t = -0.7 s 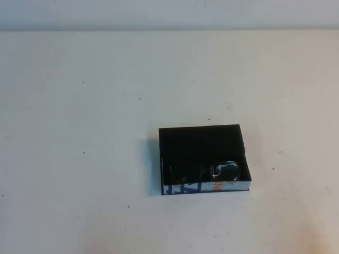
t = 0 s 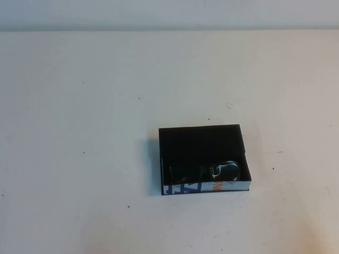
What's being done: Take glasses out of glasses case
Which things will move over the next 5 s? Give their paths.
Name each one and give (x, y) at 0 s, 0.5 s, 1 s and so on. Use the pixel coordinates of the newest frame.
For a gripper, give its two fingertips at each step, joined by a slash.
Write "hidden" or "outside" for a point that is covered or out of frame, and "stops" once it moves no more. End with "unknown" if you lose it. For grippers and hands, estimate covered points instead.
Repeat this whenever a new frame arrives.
black-framed glasses: (204, 173) (204, 173) (204, 173) (204, 173) (205, 177) (206, 179) (206, 179) (206, 179) (208, 171) (243, 134) (275, 132)
robot's right gripper: outside outside outside outside (283, 122)/(283, 122) (227, 158)/(227, 156) (204, 178)/(205, 166) (202, 178)/(203, 166) (203, 182)/(203, 173) (215, 123)/(217, 120) (324, 164)/(328, 163)

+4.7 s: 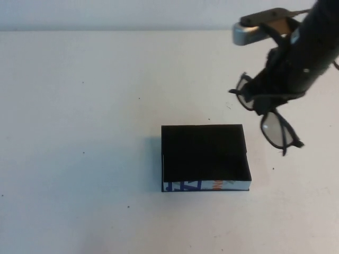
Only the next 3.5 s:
black-framed glasses: (266, 114) (281, 144) (295, 174) (301, 192) stops
robot's right gripper: (258, 115)/(261, 114) (318, 190)/(321, 190) (307, 186)/(310, 186) (302, 191)/(316, 191) outside outside outside outside

